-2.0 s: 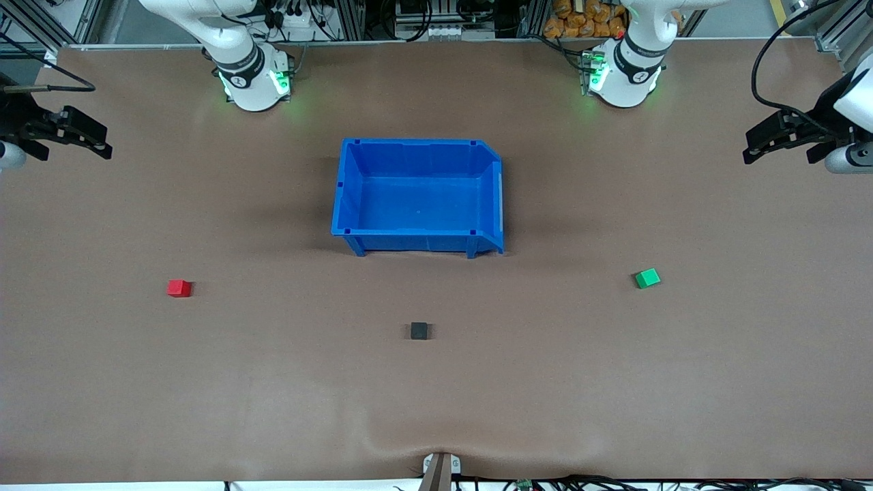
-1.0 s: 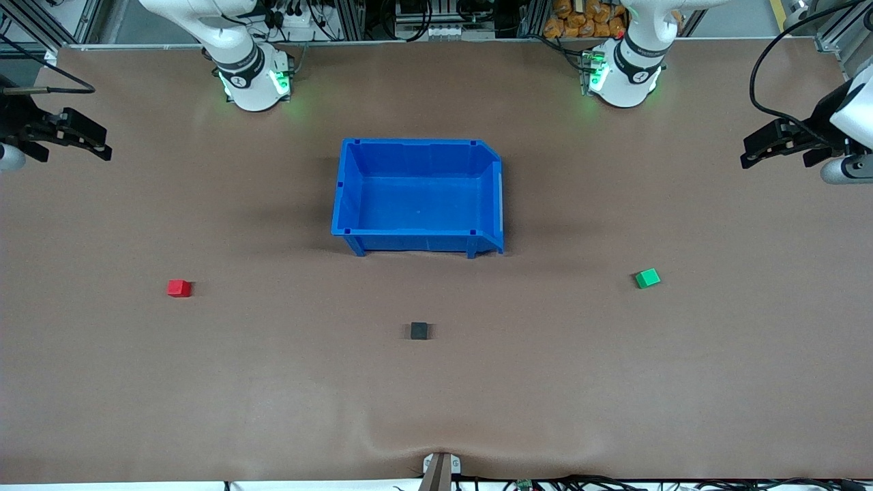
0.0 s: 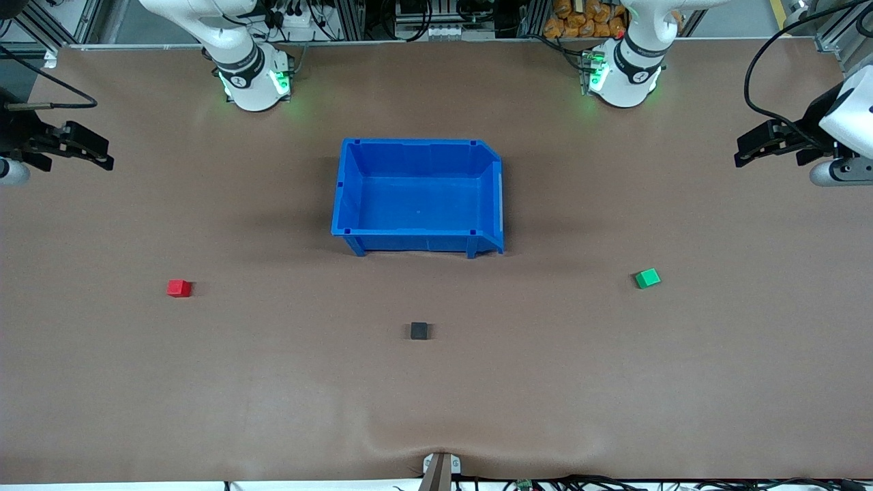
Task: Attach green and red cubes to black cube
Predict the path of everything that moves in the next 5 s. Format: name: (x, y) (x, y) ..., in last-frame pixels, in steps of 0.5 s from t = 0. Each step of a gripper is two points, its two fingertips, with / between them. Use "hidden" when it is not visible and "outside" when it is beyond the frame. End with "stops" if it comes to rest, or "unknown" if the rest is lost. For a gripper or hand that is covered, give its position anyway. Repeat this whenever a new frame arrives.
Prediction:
robot's right gripper: (53, 166)/(110, 164) (64, 175)/(119, 174) (64, 176)/(119, 175) (63, 176)/(118, 175) (67, 181)/(121, 181) (66, 186)/(119, 186) (61, 189)/(112, 191) (59, 198)/(110, 200) (62, 211)/(113, 213) (61, 213)/(111, 216) (70, 225)/(118, 227)

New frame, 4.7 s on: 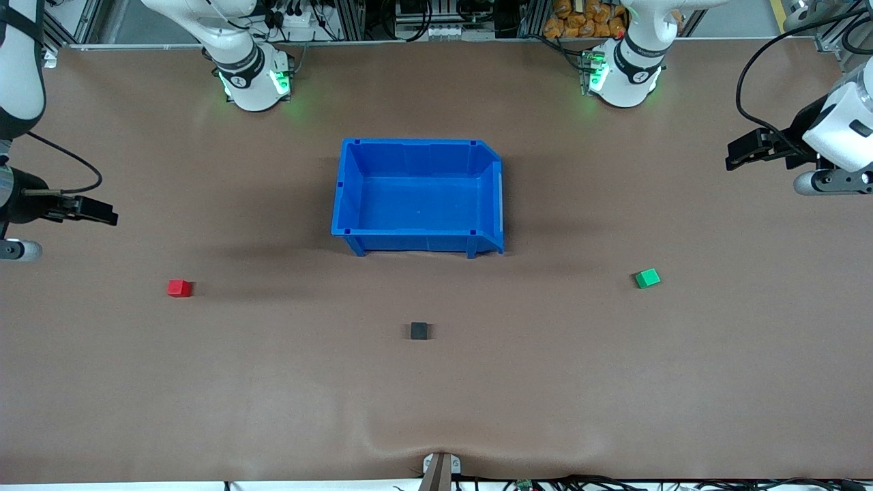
robot's left gripper: (733, 170)/(790, 168) (732, 171)/(788, 170) (728, 174)/(784, 173) (726, 176)/(781, 175) (723, 179)/(778, 178) (719, 187)/(773, 186) (715, 190)/(769, 190) (711, 191)/(763, 190) (708, 191)/(760, 190) (706, 193)/(757, 192) (703, 195)/(754, 194)
robot's right gripper: (64, 217)/(114, 220) (72, 228)/(119, 231) (78, 235)/(125, 237) (88, 243)/(133, 245) (100, 254)/(144, 256) (103, 259)/(147, 261) (109, 263)/(151, 266) (112, 268)/(154, 270) (118, 274)/(159, 276) (124, 278)/(164, 280) (130, 279)/(169, 281)

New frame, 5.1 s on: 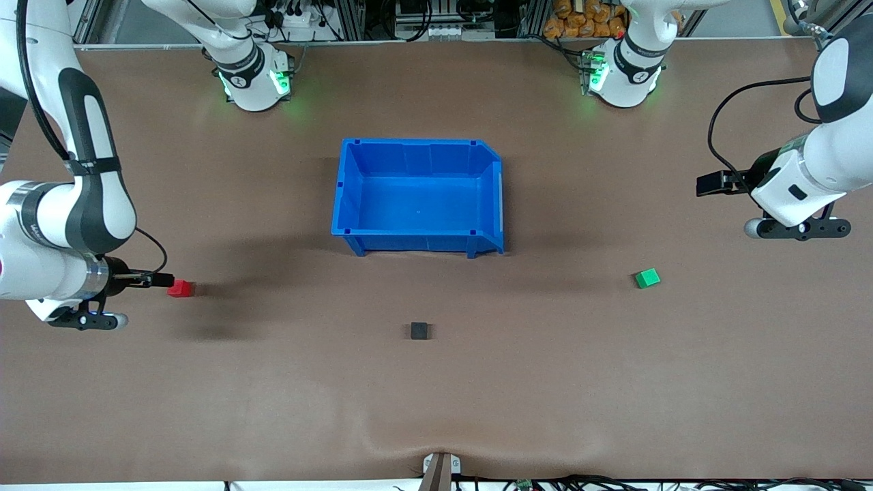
robot's left gripper: (702, 195)/(753, 195) (700, 195)/(750, 195) (697, 195)/(746, 195) (695, 195)/(744, 195) (691, 195)/(739, 194) (688, 196)/(735, 195) (686, 198)/(733, 198) (683, 198)/(730, 198) (681, 199)/(727, 199) stops
robot's right gripper: (131, 279)/(170, 281) (133, 280)/(172, 283) (136, 282)/(174, 284) (139, 281)/(175, 285) (143, 283)/(179, 287) (150, 286)/(185, 288) (155, 286)/(189, 288) (159, 291)/(189, 291) (167, 290)/(184, 290) (170, 288)/(184, 288) (174, 282)/(188, 283)

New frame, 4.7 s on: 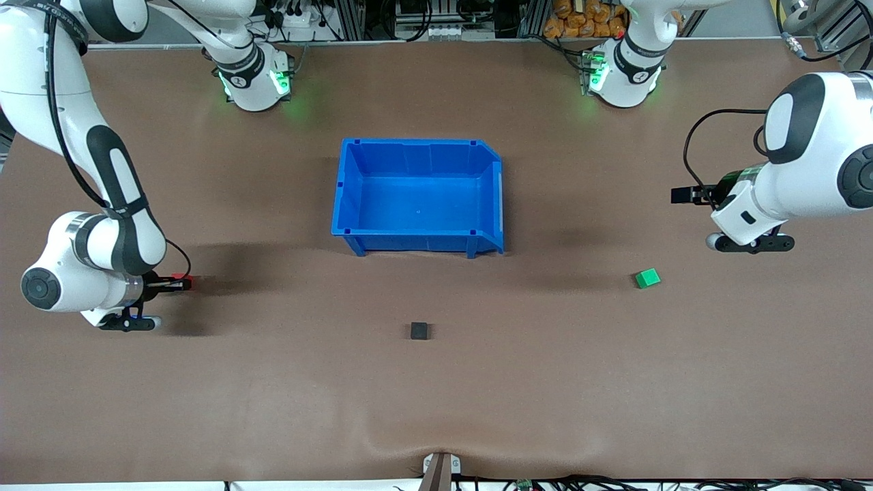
red cube: (181, 282) (190, 279) (198, 276) (209, 274) (228, 272) (240, 273) (253, 276) (268, 280) (282, 283) (296, 287) (315, 290)
robot's left gripper: (678, 200)/(723, 200) (676, 200)/(721, 200) (675, 201)/(719, 201) (674, 201)/(719, 201) (673, 201)/(718, 201) (672, 201)/(717, 201) (672, 201)/(716, 201) (671, 201)/(715, 201) (670, 202)/(713, 202) (666, 204)/(709, 204) (663, 207)/(706, 207)
robot's right gripper: (173, 284)/(187, 284) (177, 276)/(191, 279) (189, 272)/(202, 277) (203, 269)/(215, 277) (223, 267)/(234, 278) (234, 267)/(243, 279) (249, 269)/(257, 282) (263, 274)/(271, 288) (278, 278)/(284, 292) (293, 281)/(298, 296) (313, 282)/(316, 298)

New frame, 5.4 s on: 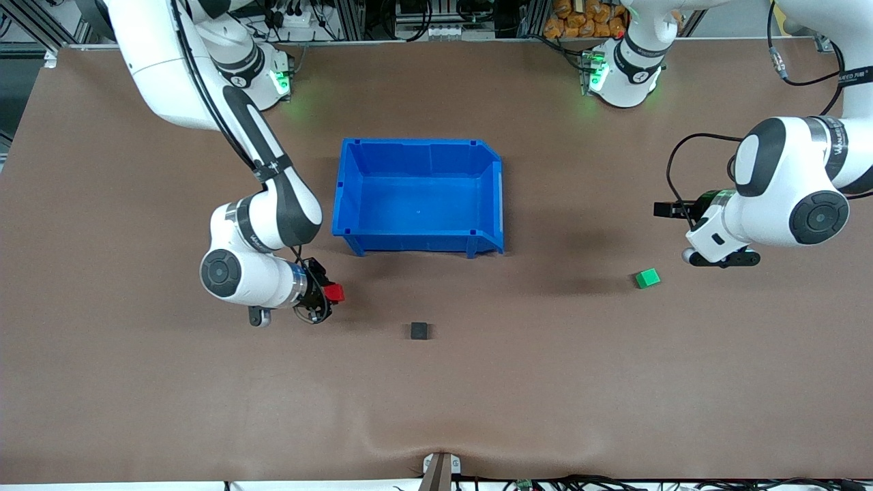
red cube: (333, 293) (345, 296) (354, 301) (363, 308) (371, 313) (375, 321) (381, 326) (387, 327) (391, 328) stops
robot's left gripper: (660, 210)/(702, 210) (658, 213)/(699, 213) (655, 218)/(696, 217) (654, 221)/(694, 218) (654, 227)/(693, 222) (654, 234)/(693, 229) (652, 241)/(690, 236) (648, 249)/(686, 244) (650, 253)/(687, 248) (649, 256)/(686, 250) (648, 260)/(685, 255)
robot's right gripper: (332, 286)/(334, 302) (345, 289)/(347, 304) (355, 293)/(356, 309) (365, 301)/(366, 317) (371, 307)/(371, 323) (375, 314)/(374, 330) (381, 319)/(381, 335) (390, 320)/(389, 335) (393, 320)/(392, 335) stops

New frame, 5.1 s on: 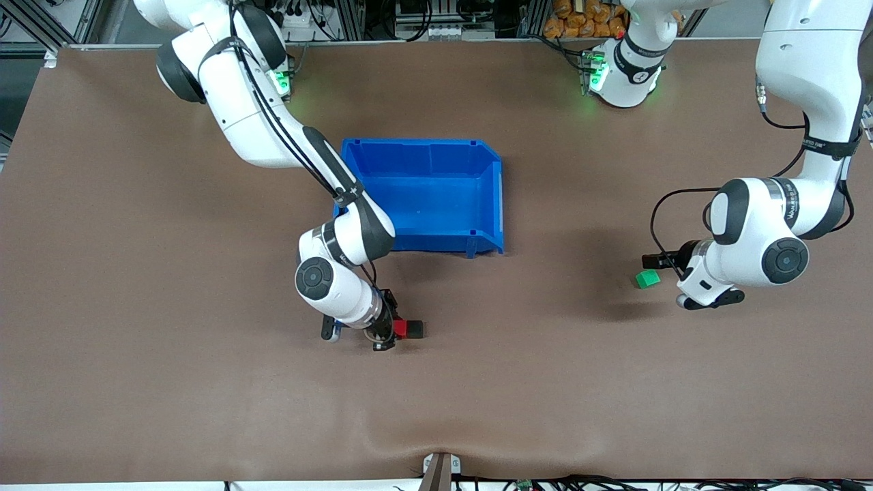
robot's left gripper: (648, 261)/(684, 256) (644, 268)/(680, 261) (646, 275)/(680, 266) (645, 281)/(678, 272) (642, 286)/(674, 276) (642, 288)/(670, 280) (644, 289)/(667, 282) stops
robot's right gripper: (399, 322)/(398, 337) (400, 322)/(399, 337) (400, 319)/(399, 338) (399, 316)/(397, 342) (396, 310)/(394, 346) (394, 309)/(392, 346) (392, 308)/(391, 345) (384, 304)/(384, 342) (368, 301)/(370, 340) (347, 296)/(354, 335) (329, 293)/(339, 332)

